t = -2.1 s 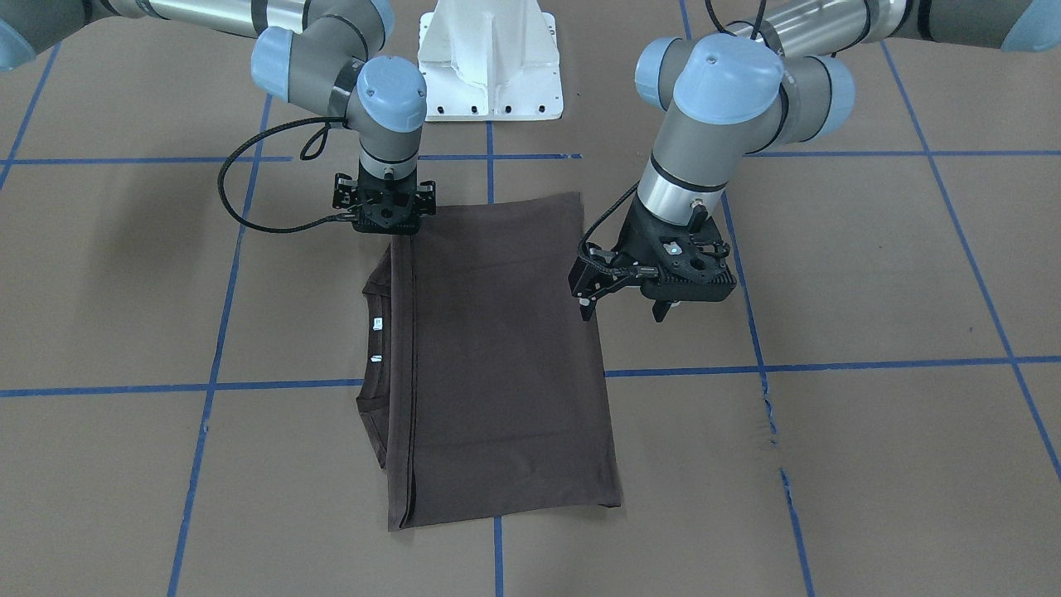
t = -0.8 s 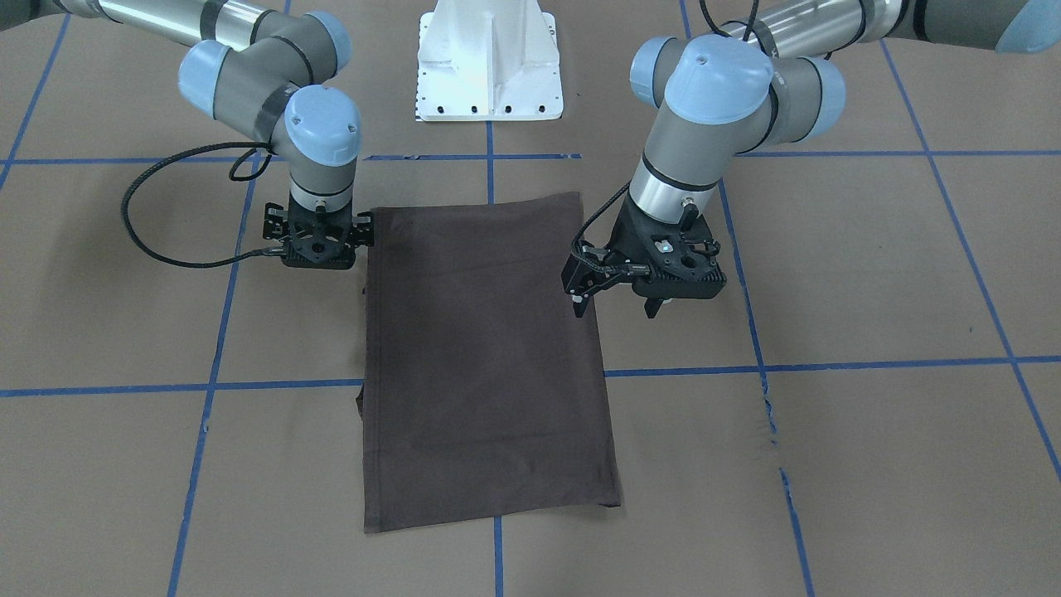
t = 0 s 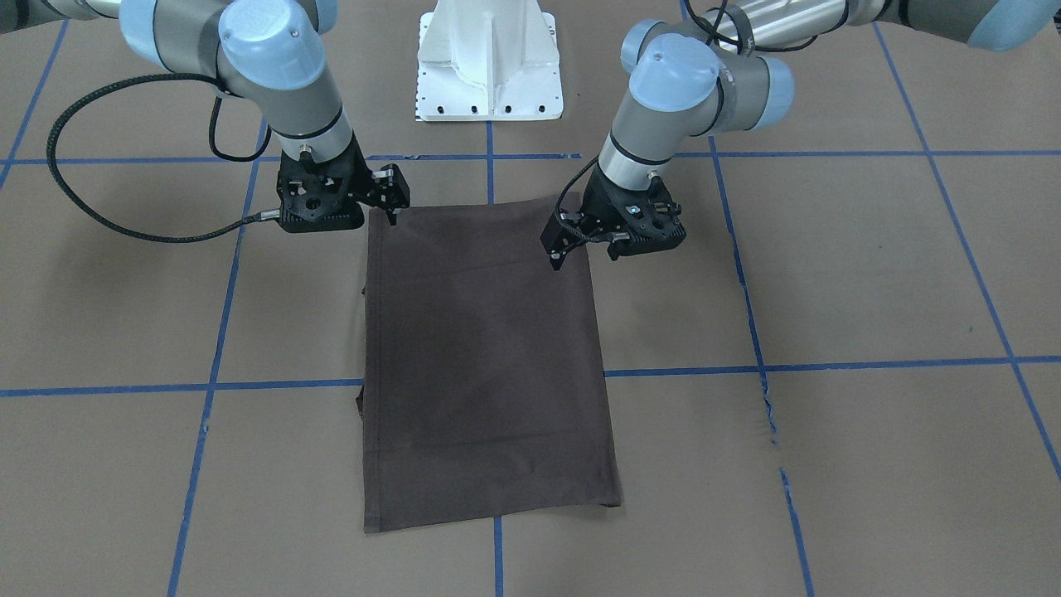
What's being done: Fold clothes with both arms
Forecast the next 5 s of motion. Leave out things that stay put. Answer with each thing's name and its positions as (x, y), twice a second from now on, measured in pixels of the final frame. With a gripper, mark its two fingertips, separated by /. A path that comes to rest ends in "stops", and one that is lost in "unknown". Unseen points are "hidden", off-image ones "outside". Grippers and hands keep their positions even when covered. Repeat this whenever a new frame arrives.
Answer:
robot's left gripper: (607, 257)/(555, 265) (588, 192)/(545, 205) (580, 188)/(539, 204) (583, 199)/(547, 214) (575, 204)/(555, 212) (565, 207)/(563, 207) stops
robot's right gripper: (393, 219)/(330, 224) (411, 202)/(348, 208) (413, 201)/(350, 208) (412, 202)/(350, 208) (412, 202)/(349, 209) (411, 203)/(348, 208) (420, 202)/(364, 191) (423, 212)/(375, 195) (414, 229)/(368, 210) (410, 236)/(365, 216) (411, 237)/(369, 219)

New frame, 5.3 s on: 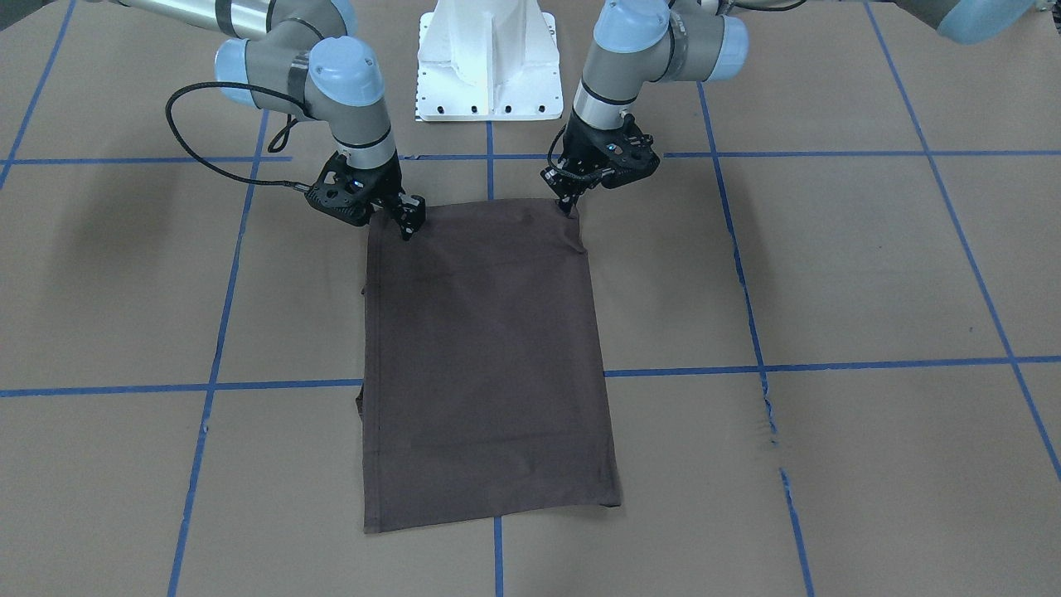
robot's right gripper: (408, 237)/(373, 223) (399, 235)/(397, 234) (407, 236)/(405, 236) (409, 236)/(402, 233) (426, 234)/(384, 217) (433, 240)/(386, 221) (438, 237)/(392, 218) (436, 236)/(390, 216) (434, 238)/(388, 218) (431, 239)/(388, 220) (426, 237)/(399, 225)

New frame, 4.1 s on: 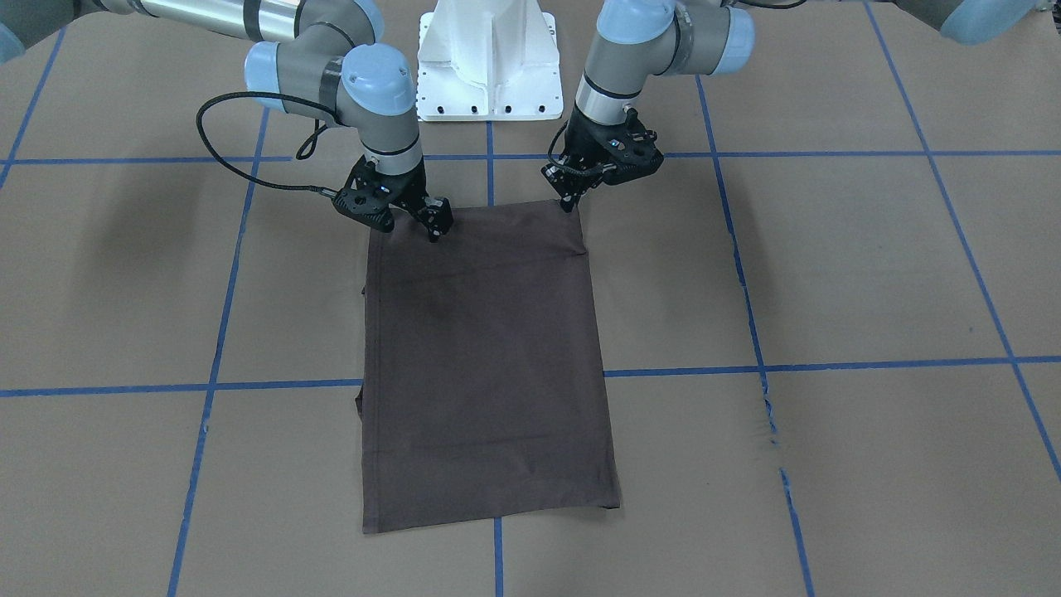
dark brown T-shirt: (486, 363) (485, 363) (484, 363) (484, 364) (484, 364) (482, 355) (478, 328) (474, 312) (470, 358) (466, 382) (461, 388)
robot's left gripper: (567, 211)/(565, 211) (567, 211)/(565, 212) (569, 213)/(567, 214) (570, 214)/(568, 215) (569, 215)/(568, 215) (569, 201)/(568, 201) (563, 150)/(561, 150) (563, 169)/(562, 170) (561, 327)/(560, 327) (607, 427)/(589, 434) (647, 423)/(591, 440)
robot's right gripper: (433, 239)/(387, 218) (428, 239)/(393, 223) (426, 236)/(399, 225) (424, 234)/(409, 228) (426, 231)/(423, 230) (421, 213)/(418, 212) (430, 168)/(428, 167) (408, 212)/(405, 211) (397, 332)/(393, 330) (376, 429)/(354, 421) (389, 447)/(329, 427)

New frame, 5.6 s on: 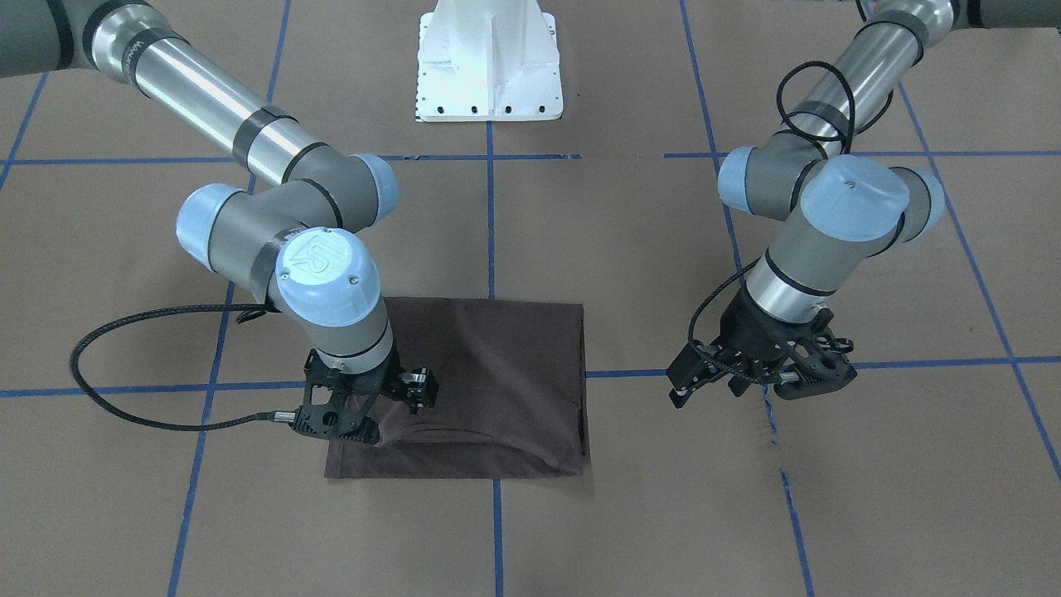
robot's left gripper: (731, 395)/(676, 404) (748, 388)/(692, 395) (745, 377)/(688, 383) (748, 377)/(689, 383) (745, 376)/(687, 383) (745, 376)/(686, 382) (742, 372)/(683, 377) (740, 369)/(681, 374) (737, 366)/(677, 370) (734, 363)/(673, 366) (749, 349)/(689, 350)
robot's right gripper: (413, 407)/(349, 396) (409, 409)/(344, 404) (399, 425)/(334, 422) (419, 431)/(354, 429) (411, 442)/(346, 440) (405, 446)/(339, 446) (426, 413)/(360, 412) (417, 407)/(354, 406) (391, 424)/(326, 424) (348, 443)/(280, 446) (319, 450)/(243, 455)

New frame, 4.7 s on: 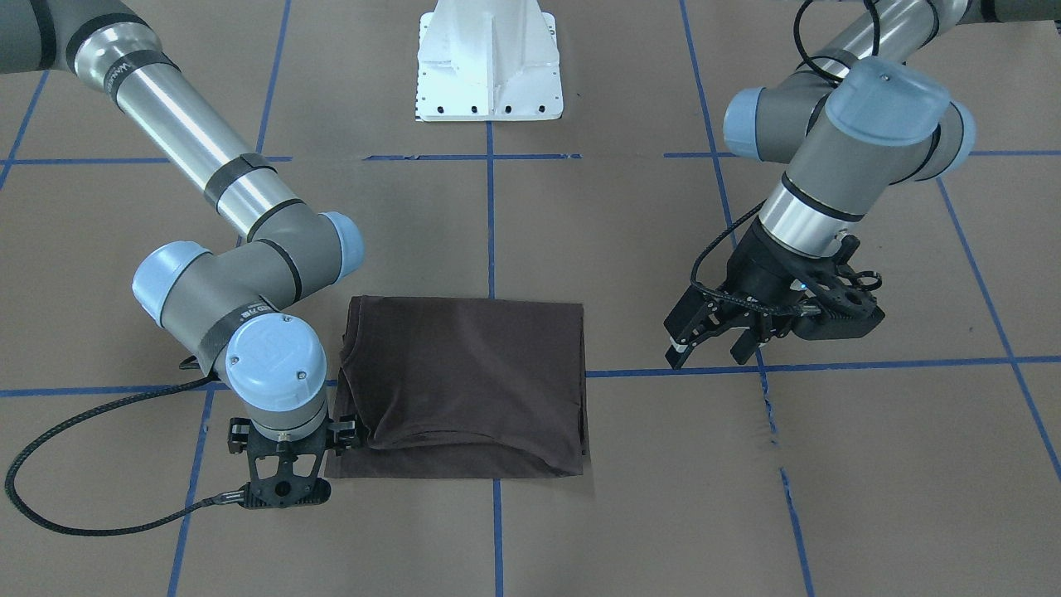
robot's left gripper: (734, 362)/(673, 366) (774, 335)/(712, 331) (967, 308)/(897, 293) outside outside outside outside outside outside outside outside
robot's right gripper: (336, 449)/(267, 453) (279, 451)/(197, 457) (10, 451)/outside outside outside outside outside outside outside outside outside

